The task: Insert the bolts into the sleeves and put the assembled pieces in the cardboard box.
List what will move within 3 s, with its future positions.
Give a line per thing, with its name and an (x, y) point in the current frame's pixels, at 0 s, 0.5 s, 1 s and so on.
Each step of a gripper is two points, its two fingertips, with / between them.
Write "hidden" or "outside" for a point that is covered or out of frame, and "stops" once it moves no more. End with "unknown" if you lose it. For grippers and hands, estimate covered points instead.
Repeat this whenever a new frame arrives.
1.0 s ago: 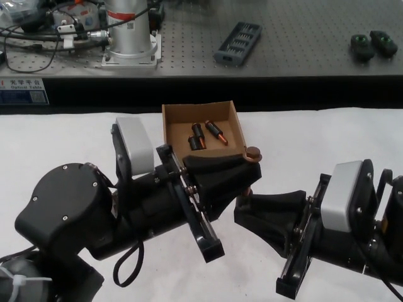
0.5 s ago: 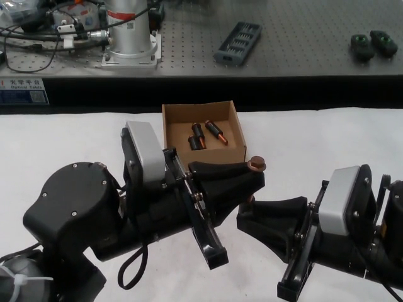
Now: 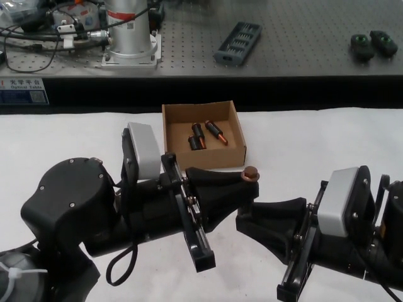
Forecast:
copper bolt: (248, 187) (245, 204) (247, 203) (263, 183) (273, 106) (256, 66) (232, 80)
black sleeve: (246, 214) (245, 211) (247, 206) (262, 186) (273, 108) (256, 67) (232, 80)
robot's left gripper: (251, 188)/(254, 193) (245, 189)/(254, 204) (242, 162)/(258, 190) (219, 167)/(223, 172) (157, 173)/(157, 173) (132, 200)/(132, 201) (132, 215)/(133, 216)
robot's right gripper: (244, 217)/(248, 211) (244, 217)/(248, 210) (245, 209)/(249, 202) (264, 197)/(270, 193) (275, 107)/(282, 105) (256, 60)/(263, 59) (226, 96)/(232, 95)

